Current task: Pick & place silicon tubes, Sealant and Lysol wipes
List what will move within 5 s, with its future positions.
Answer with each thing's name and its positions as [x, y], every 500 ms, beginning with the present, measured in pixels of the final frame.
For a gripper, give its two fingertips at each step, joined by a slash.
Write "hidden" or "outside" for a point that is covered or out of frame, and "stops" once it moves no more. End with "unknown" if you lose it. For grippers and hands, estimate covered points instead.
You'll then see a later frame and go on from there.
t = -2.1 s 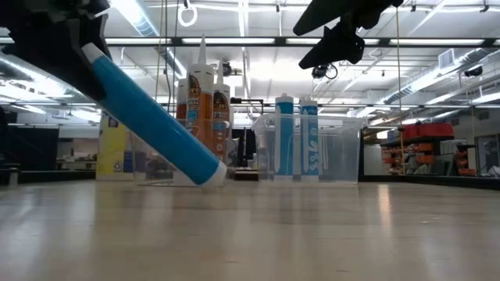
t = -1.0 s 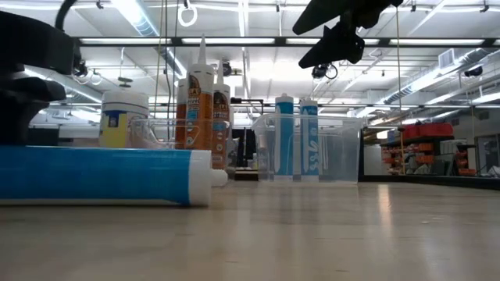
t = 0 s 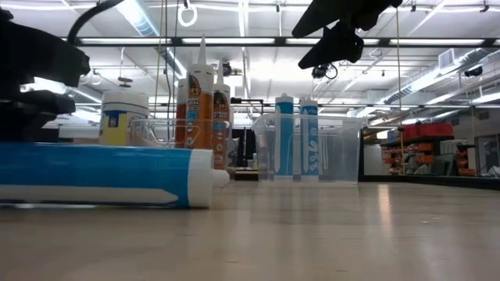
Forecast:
blue silicone tube: [84, 175] [131, 159] [141, 147] [148, 129] [139, 140] [122, 169] [113, 176] [115, 174] [120, 171] [129, 174] [138, 173]
robot's left gripper: [27, 196]/outside [70, 165]/[36, 180] [88, 143]/[61, 155] [102, 112]/[82, 117] [82, 133]/[57, 140] [61, 172]/[25, 187] [93, 166]/[68, 180] [100, 168]/[85, 178] [112, 141]/[100, 146] [125, 106]/[124, 106] [137, 124]/[128, 125]
robot's right gripper: [294, 38]/[300, 66] [318, 52]/[320, 77] [333, 49]/[336, 73] [327, 38]/[330, 64] [303, 28]/[311, 54] [288, 74]/[300, 92] [285, 78]/[298, 95] [285, 77]/[298, 95] [294, 76]/[305, 92] [315, 54]/[325, 75] [304, 47]/[316, 71]

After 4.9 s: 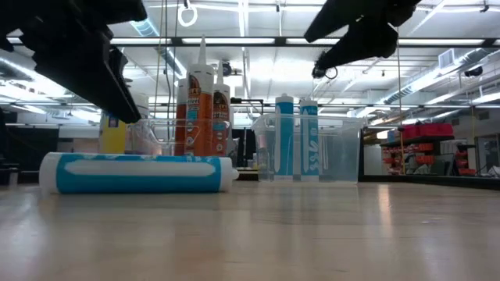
blue silicone tube: [137, 173] [142, 173] [143, 173] [143, 173] [154, 168] [172, 160] [190, 152] [209, 151] [222, 152] stops
robot's left gripper: [138, 120]/[132, 120] [85, 139]/[71, 151] [73, 160]/[51, 180] [82, 180]/[57, 199] [74, 184]/[54, 198] [108, 152]/[92, 160] [118, 143]/[100, 149] [140, 142]/[121, 145] [144, 146]/[126, 149] [145, 146]/[126, 147] [149, 143]/[131, 144]
robot's right gripper: [307, 42]/[319, 67] [288, 71]/[304, 90] [280, 76]/[295, 95] [279, 75]/[294, 94] [329, 110]/[340, 118] [352, 94]/[369, 105] [348, 125]/[366, 139] [319, 129]/[325, 147] [339, 156]/[345, 161] [311, 129]/[310, 139] [339, 154]/[336, 165]

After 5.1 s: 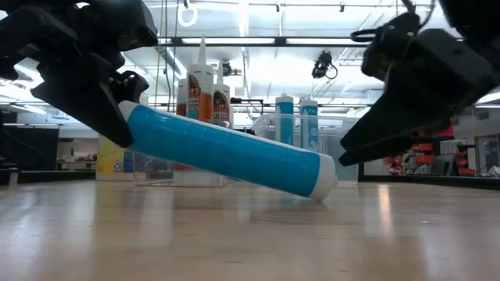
blue silicone tube: [226, 151] [228, 149] [223, 150] [233, 133] [224, 103] [226, 84] [265, 87] [340, 52] [345, 22] [327, 41] [321, 58]
robot's left gripper: [149, 143]/[131, 144] [152, 140]/[135, 140] [151, 142]/[132, 142] [151, 142]/[131, 143] [164, 137]/[148, 138] [168, 136]/[153, 136] [167, 134]/[151, 135] [164, 136]/[147, 139] stops
robot's right gripper: [341, 149]/[339, 163] [302, 191]/[315, 197] [280, 202]/[290, 203] [291, 171]/[294, 176] [270, 104]/[274, 117] [260, 78]/[262, 93] [325, 84]/[321, 98] [382, 28]/[378, 47] outside/[376, 10] [345, 18]/[353, 26] [332, 34]/[341, 40]

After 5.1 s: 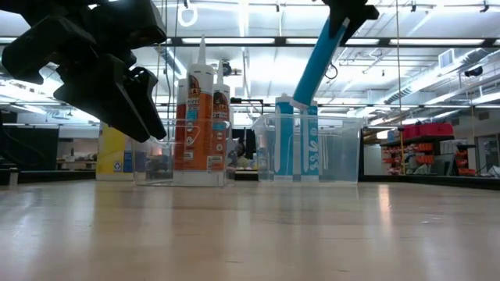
blue silicone tube: [320, 62] [319, 76] [319, 93] [318, 109] [320, 118] [322, 123] [337, 135] [331, 137] stops
robot's right gripper: [331, 38]/[341, 44] [328, 52]/[338, 57] [326, 69]/[337, 73] [323, 84]/[335, 88] [322, 93]/[336, 96] [322, 96]/[337, 100] [336, 112]/[352, 113] [323, 114]/[343, 118] [322, 112]/[345, 117] [327, 104]/[350, 109] [311, 76]/[331, 85]

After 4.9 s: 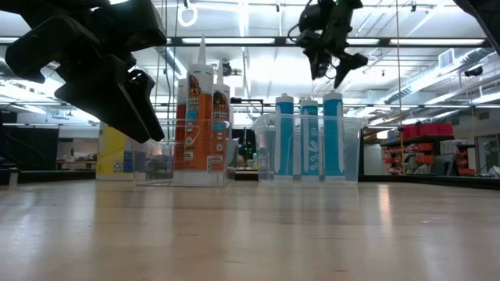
robot's left gripper: [161, 139]/[146, 141] [161, 139]/[146, 141] [168, 134]/[155, 136] [207, 112]/[206, 112] [206, 72]/[206, 72] [171, 50]/[171, 50] [149, 43]/[149, 43] [137, 45]/[137, 45] [130, 36]/[130, 36] [125, 47]/[125, 46] [125, 51]/[125, 51]
robot's right gripper: [314, 80]/[335, 88] [306, 64]/[320, 74] [319, 48]/[321, 55] [364, 87]/[364, 88] [369, 104]/[369, 105] [366, 113]/[366, 114] [361, 112]/[362, 113] [358, 110]/[359, 111] [356, 110]/[356, 111] [352, 109]/[352, 110] [339, 65]/[339, 65]

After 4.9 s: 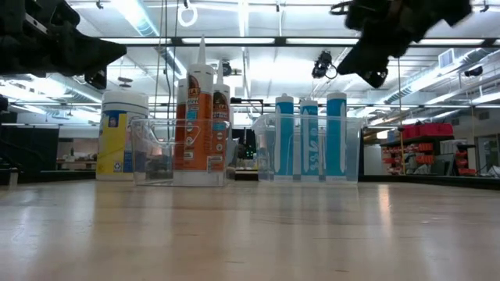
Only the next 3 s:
robot's left gripper: [125, 51]/[125, 51] [125, 56]/[125, 56] [125, 58]/[125, 58] [125, 58]/[125, 58] [127, 67]/[127, 67] [126, 72]/[126, 71] [126, 71]/[126, 71]
robot's right gripper: [338, 73]/[338, 73] [362, 22]/[361, 22] outside outside [391, 52]/[390, 52] [388, 69]/[388, 69] [388, 68]/[388, 68]

